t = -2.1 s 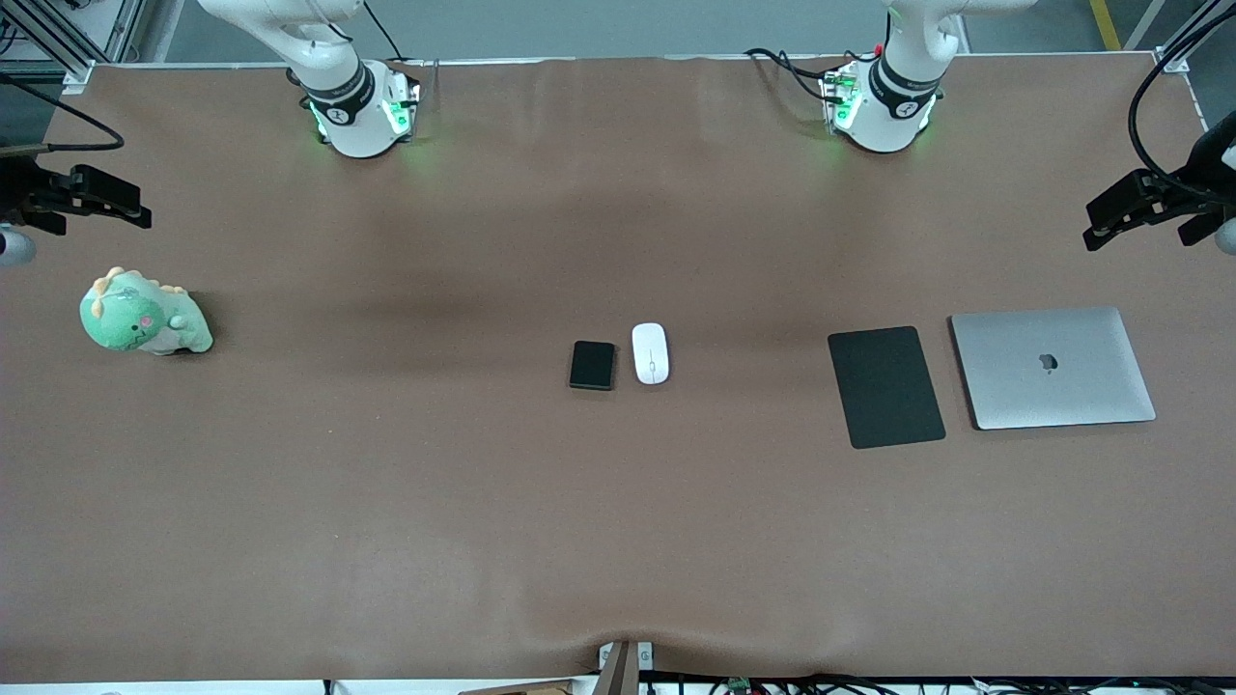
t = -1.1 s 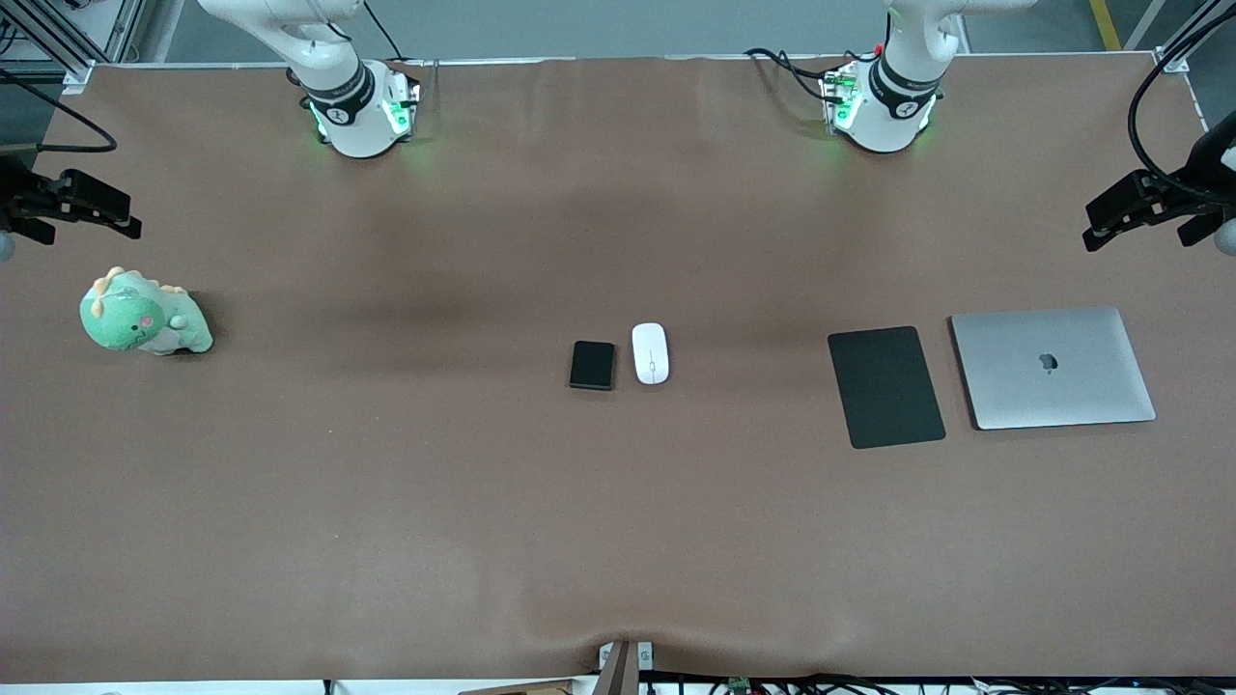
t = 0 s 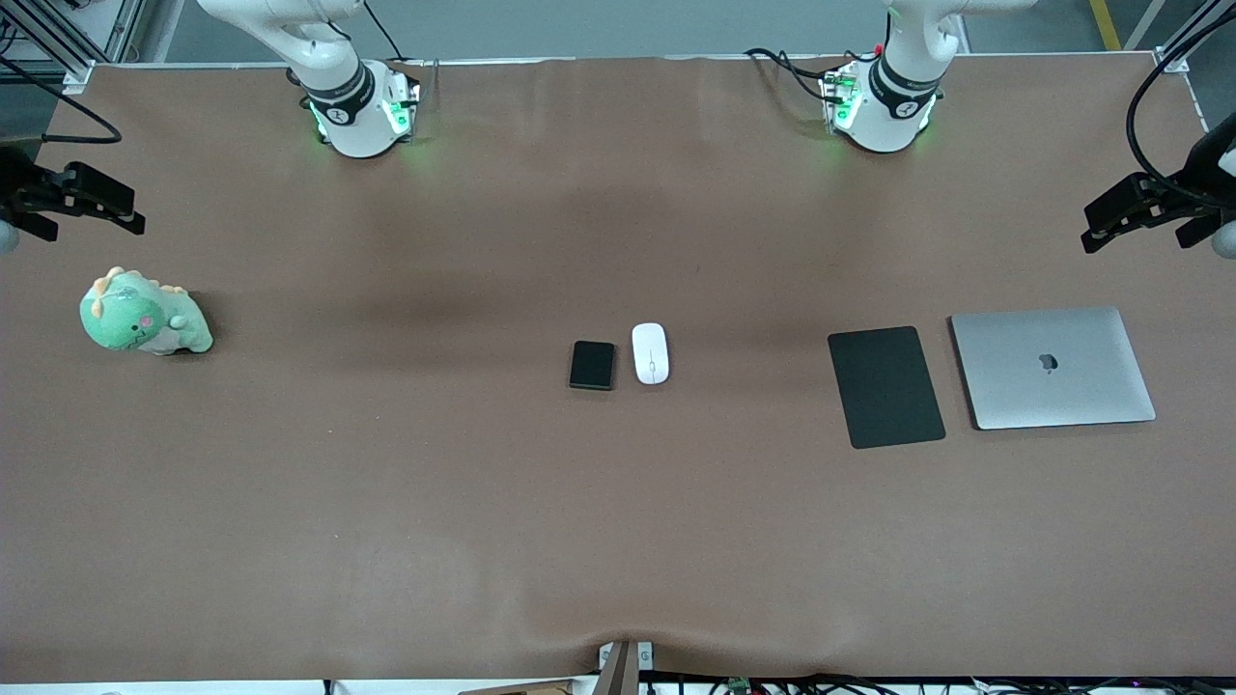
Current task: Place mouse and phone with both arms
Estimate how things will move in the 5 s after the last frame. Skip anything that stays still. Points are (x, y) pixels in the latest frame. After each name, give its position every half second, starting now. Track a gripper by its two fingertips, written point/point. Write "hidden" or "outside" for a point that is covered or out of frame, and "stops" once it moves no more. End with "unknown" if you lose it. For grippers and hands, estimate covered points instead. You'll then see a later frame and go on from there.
robot's left gripper: (1087, 248)/(1176, 242) (1078, 264)/(1165, 259) (1023, 303)/(1103, 302) (913, 340)/(982, 344) (802, 372)/(864, 373) (730, 380)/(787, 377) (676, 389)/(728, 389) (661, 382)/(711, 381) (641, 367)/(690, 366) (635, 362)/(685, 361) (630, 363)/(679, 363)
robot's right gripper: (60, 234)/(141, 228) (61, 235)/(142, 229) (62, 235)/(142, 229) (60, 235)/(140, 230) (61, 236)/(141, 230) (92, 246)/(168, 239) (112, 269)/(185, 261) (171, 304)/(240, 291) (233, 311)/(297, 292) (273, 306)/(337, 299) (342, 309)/(404, 310)

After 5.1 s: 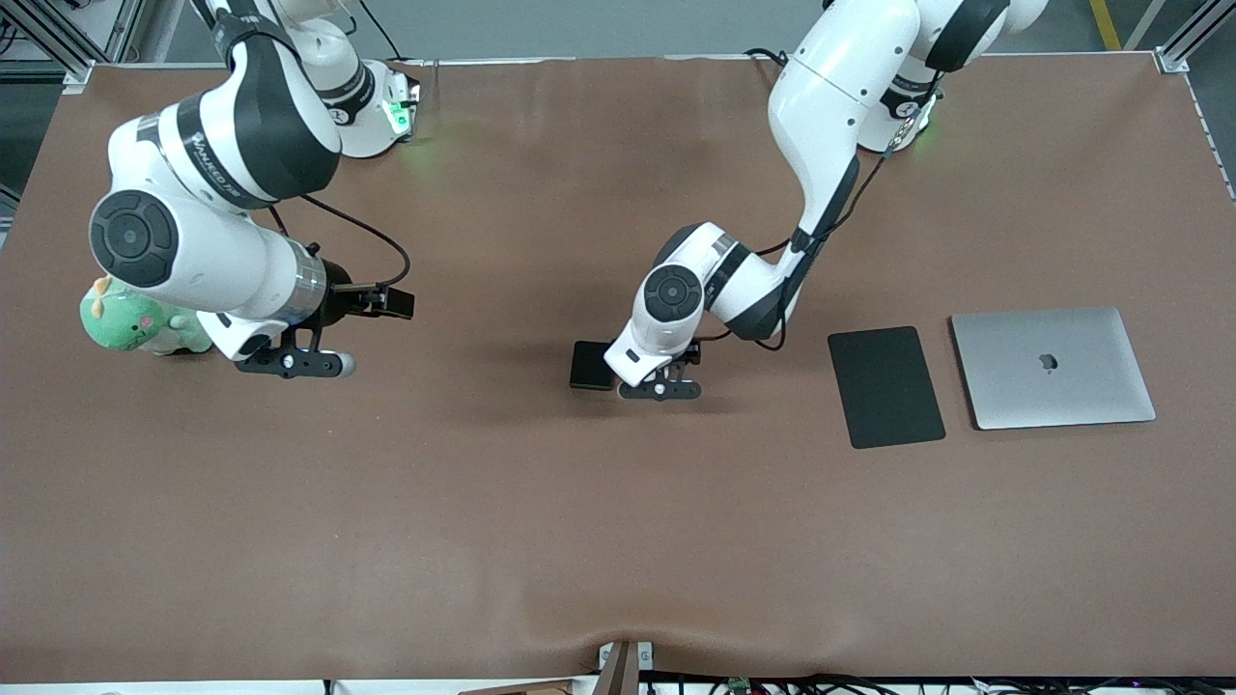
white computer mouse: hidden hidden hidden hidden hidden (852, 400) (886, 400) stops
robot's left gripper: (629, 361)/(677, 361) (627, 351)/(675, 350) (636, 352)/(670, 352) (647, 350)/(679, 349) (702, 371)/(737, 367) (810, 401)/(846, 397) (871, 406)/(906, 402) stops
robot's right gripper: (347, 308)/(408, 311) (371, 302)/(432, 307) (408, 301)/(467, 309) (458, 300)/(513, 312) (509, 298)/(560, 313) (547, 317)/(595, 331) (553, 341)/(601, 353) (562, 357)/(608, 369) stops

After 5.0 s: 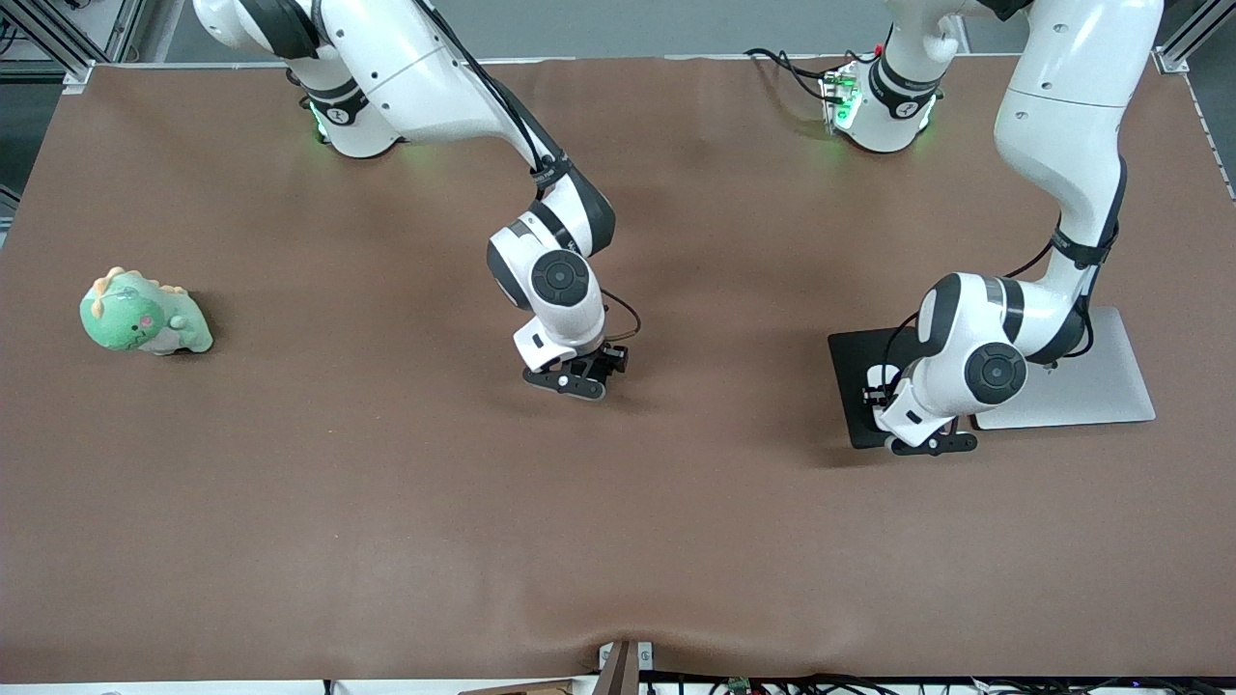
small black phone: (589, 365) (558, 371) (526, 377) (471, 370) (417, 357) (372, 351) (328, 347) (294, 346) (272, 347) stops
robot's left gripper: (872, 398)/(904, 395) (871, 392)/(904, 389) (877, 394)/(928, 389) (920, 415)/(979, 407) (987, 431)/(1052, 418) (1016, 408)/(1086, 394) (1036, 375)/(1111, 360) (1050, 339)/(1129, 325) (1065, 295)/(1150, 283) (1062, 288)/(1146, 276) (1059, 286)/(1143, 275)
robot's right gripper: (568, 360)/(609, 369) (553, 367)/(595, 379) (511, 365)/(554, 380) (451, 358)/(495, 372) (394, 346)/(437, 358) (347, 344)/(389, 354) (302, 339)/(343, 347) (271, 343)/(311, 349) (253, 343)/(292, 349) stops

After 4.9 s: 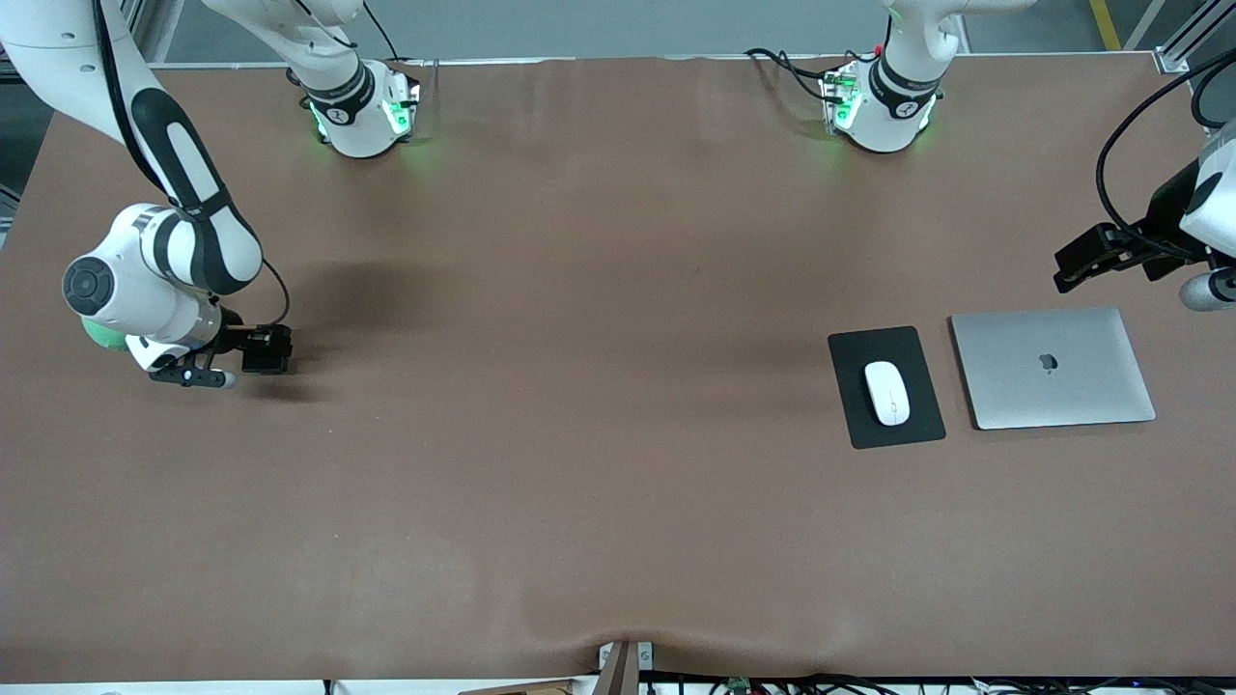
robot's left gripper: (1060, 287)/(1144, 275) (1062, 284)/(1146, 274) (1061, 280)/(1146, 271) (1063, 279)/(1150, 273) (1061, 275)/(1147, 270) (1059, 273)/(1145, 268) (1054, 266)/(1140, 262) (1051, 266)/(1137, 262) stops
robot's right gripper: (246, 346)/(285, 350) (250, 343)/(288, 347) (243, 339)/(288, 343) (218, 342)/(266, 345) (172, 345)/(226, 344) (133, 352)/(195, 347) (70, 306)/(143, 297) (57, 258)/(138, 247) (77, 212)/(158, 208) stops

